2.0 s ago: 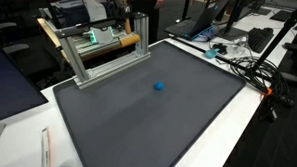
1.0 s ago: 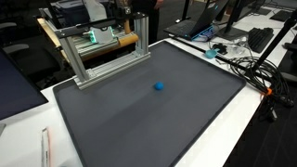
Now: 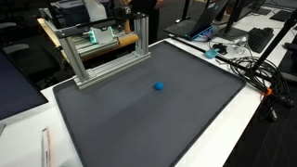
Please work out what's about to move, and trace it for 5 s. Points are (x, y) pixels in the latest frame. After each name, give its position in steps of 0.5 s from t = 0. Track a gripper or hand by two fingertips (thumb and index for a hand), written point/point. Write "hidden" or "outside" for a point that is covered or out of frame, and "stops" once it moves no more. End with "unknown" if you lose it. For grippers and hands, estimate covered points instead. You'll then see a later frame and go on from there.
gripper: outside outside (119, 5)/(136, 4) (118, 8)/(135, 7) (117, 11)/(133, 10) (116, 10)/(133, 9) (116, 9)/(133, 7) (117, 11)/(133, 9) (117, 11)/(133, 9) (121, 13)/(130, 12) (121, 14)/(130, 12)

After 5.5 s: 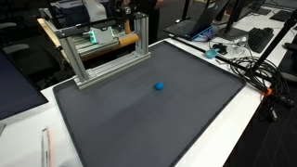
wooden roller with handle: (128, 36) (127, 36) (127, 36) (127, 36) (130, 35) (136, 34) (147, 37) (153, 42) (155, 46) (157, 54) (159, 61)
gripper: (121, 18)/(131, 16) (122, 17)/(131, 16) (123, 16)/(130, 15) (123, 16)/(130, 14) (124, 13)/(132, 12) (130, 9)/(138, 8) (142, 11)/(150, 9) (152, 20)/(159, 18) (152, 23)/(159, 20) (153, 33)/(161, 30) (156, 40)/(164, 37)

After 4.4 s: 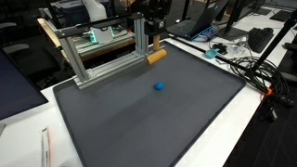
wooden roller with handle: (156, 53) (159, 59) (161, 67) (161, 74) (161, 76) (161, 77) (161, 77) stops
gripper: (153, 31)/(160, 28) (156, 39)/(163, 36) (158, 47)/(166, 44) (158, 56)/(165, 52) (159, 59)/(166, 56) (159, 60)/(166, 56) (158, 61)/(165, 57) (159, 62)/(166, 58) (160, 63)/(167, 59) stops

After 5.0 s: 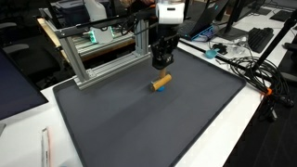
wooden roller with handle: (161, 80) (161, 80) (160, 79) (162, 81) (166, 85) (169, 88) (172, 84) (173, 70) (169, 58) (168, 65) (163, 79)
human hand on the right: (143, 1)/(147, 5) (144, 1)/(148, 5) (145, 2)/(149, 6) (146, 2)/(149, 6) (145, 2)/(148, 6) (144, 2)/(147, 6) outside outside (156, 7)/(157, 10) (156, 7)/(157, 10) outside
gripper: (160, 64)/(167, 60) (160, 64)/(167, 60) (160, 64)/(166, 60) (161, 65)/(168, 61) (164, 67)/(171, 63) (166, 71)/(173, 67) (170, 70)/(176, 64) (174, 46)/(175, 41) (171, 33)/(169, 29) (172, 39)/(169, 35) (167, 60)/(163, 55)

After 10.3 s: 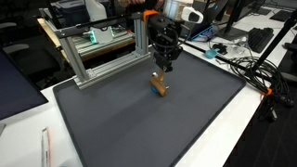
wooden roller with handle: (159, 84) (158, 84) (159, 84) (160, 83) (161, 83) (169, 77) (171, 74) (173, 70) (170, 65) (166, 65) (163, 66)
gripper: (166, 67)/(160, 62) (166, 67)/(161, 62) (168, 66)/(162, 61) (169, 66)/(163, 61) (171, 65)/(164, 60) (175, 62)/(168, 58) (178, 60)/(171, 56) (176, 56)/(172, 51) (169, 44)/(169, 38) (164, 45)/(167, 40) (163, 46)/(167, 41)

